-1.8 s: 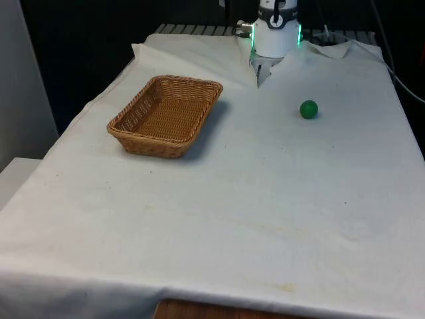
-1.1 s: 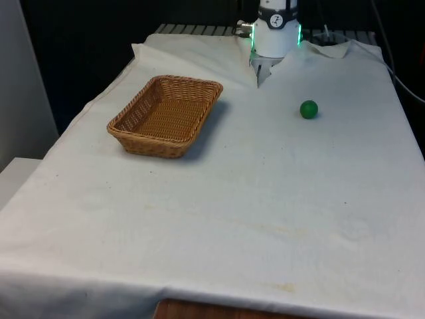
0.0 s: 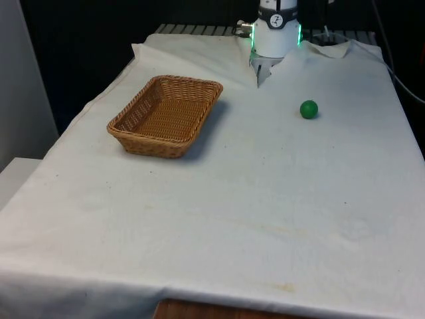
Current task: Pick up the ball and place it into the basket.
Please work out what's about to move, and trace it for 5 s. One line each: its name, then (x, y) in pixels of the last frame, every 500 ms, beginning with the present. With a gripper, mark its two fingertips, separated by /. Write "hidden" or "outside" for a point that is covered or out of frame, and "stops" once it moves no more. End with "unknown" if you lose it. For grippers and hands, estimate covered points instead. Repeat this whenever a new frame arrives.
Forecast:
green ball: (309, 110) (309, 110) (309, 110) (309, 110) (309, 110) (309, 110) (307, 109) (306, 109) (303, 109) (305, 98) (310, 82)
black robot gripper: (278, 9)/(326, 11) (288, 22)/(334, 24) (289, 39)/(333, 41) (291, 60)/(333, 62) (289, 81)/(329, 83) (286, 97)/(325, 100) (286, 103)/(321, 106) (287, 108)/(317, 110) (290, 112)/(313, 113) (294, 102)/(315, 104) (298, 87)/(321, 88)

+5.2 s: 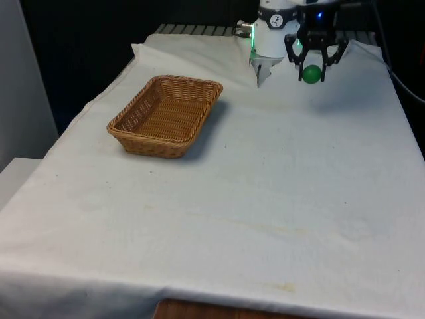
green ball: (311, 74) (315, 56) (311, 43) (289, 48) (266, 54) (243, 64) (217, 76) (197, 87) (181, 99) (173, 106) (174, 114)
black robot gripper: (299, 79)/(323, 80) (303, 62)/(326, 62) (299, 48)/(323, 49) (276, 53)/(300, 55) (253, 59)/(278, 61) (230, 69)/(254, 72) (205, 80)/(228, 84) (185, 90)/(207, 94) (170, 102)/(192, 106) (163, 109)/(184, 113) (158, 108)/(187, 114)

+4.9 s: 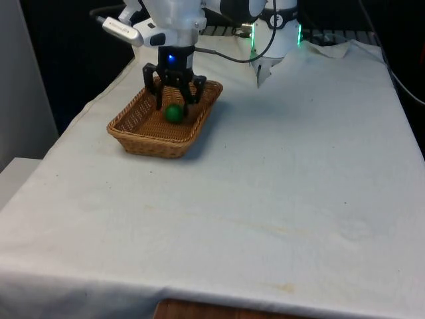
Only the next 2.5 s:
green ball: (174, 114) (174, 114) (187, 117) stops
black robot gripper: (159, 108)/(186, 114) (153, 104)/(191, 114) (151, 90)/(191, 100) (172, 79)/(213, 87) (192, 69)/(236, 74) (208, 60)/(254, 64)

